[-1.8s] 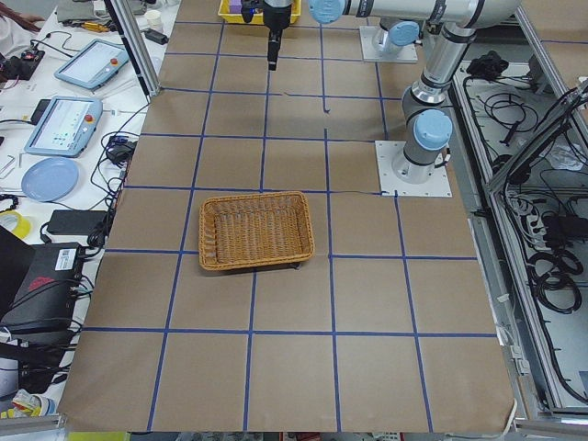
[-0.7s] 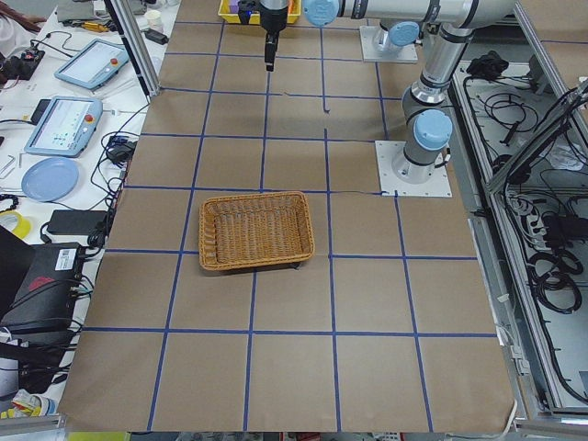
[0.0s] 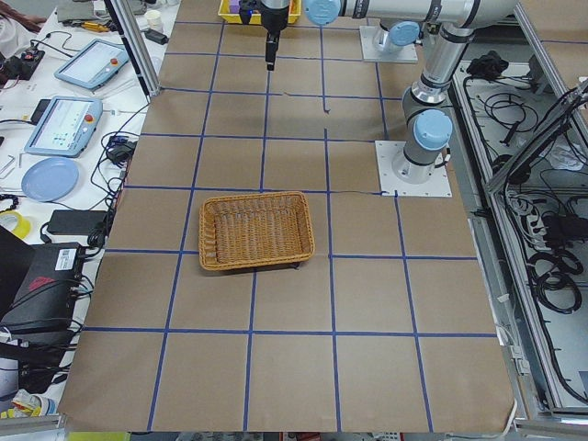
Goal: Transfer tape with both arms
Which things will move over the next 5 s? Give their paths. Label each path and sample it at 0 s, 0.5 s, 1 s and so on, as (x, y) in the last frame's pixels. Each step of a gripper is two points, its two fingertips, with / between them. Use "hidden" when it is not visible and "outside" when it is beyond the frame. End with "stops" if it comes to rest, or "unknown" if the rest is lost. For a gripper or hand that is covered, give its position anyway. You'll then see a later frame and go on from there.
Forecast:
robot's right gripper: outside outside outside outside outside outside outside outside (265, 5)/outside (262, 3)/(261, 1) outside

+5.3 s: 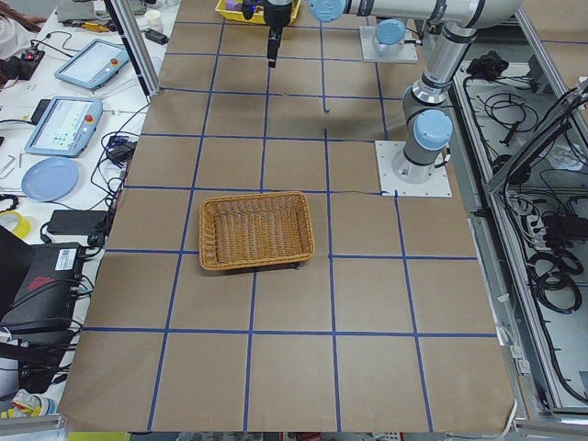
yellow tape roll: hidden hidden (259, 67) (266, 73) (275, 80) (284, 87) (287, 89) (287, 89) (287, 89) (287, 89) (279, 93)
robot's left gripper: (272, 68)/(275, 50) (272, 68)/(275, 50) (272, 67)/(275, 48) (272, 66)/(275, 48) (271, 65)/(275, 47) (272, 64)/(275, 46) (271, 65)/(274, 47) (270, 73)/(272, 57) (279, 85)/(282, 68) (289, 96)/(291, 81) (290, 99)/(291, 91)
robot's right gripper: outside (245, 30)/(244, 27) (255, 69)/(256, 66) (276, 92)/(276, 88) (287, 95)/(287, 90) (277, 79)/(277, 66) (271, 25)/(271, 10) outside outside stops

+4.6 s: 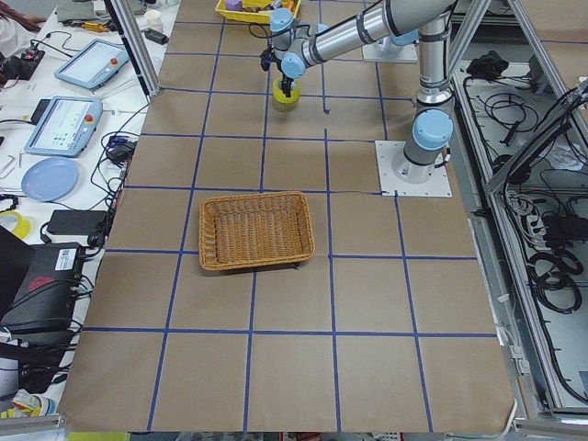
yellow tape roll: (287, 89) (277, 94) (267, 99) (257, 104) (257, 151) (257, 180) (257, 203) (257, 226) (257, 232) stops
robot's left gripper: (289, 97)/(292, 82) (290, 98)/(290, 93) (279, 96)/(279, 92) (256, 113)/(257, 109) (252, 163)/(254, 158) (262, 220)/(263, 214) (257, 238)/(259, 232) (253, 242)/(256, 228) (238, 204)/(247, 181) (232, 138)/(241, 117) (250, 89)/(254, 71)

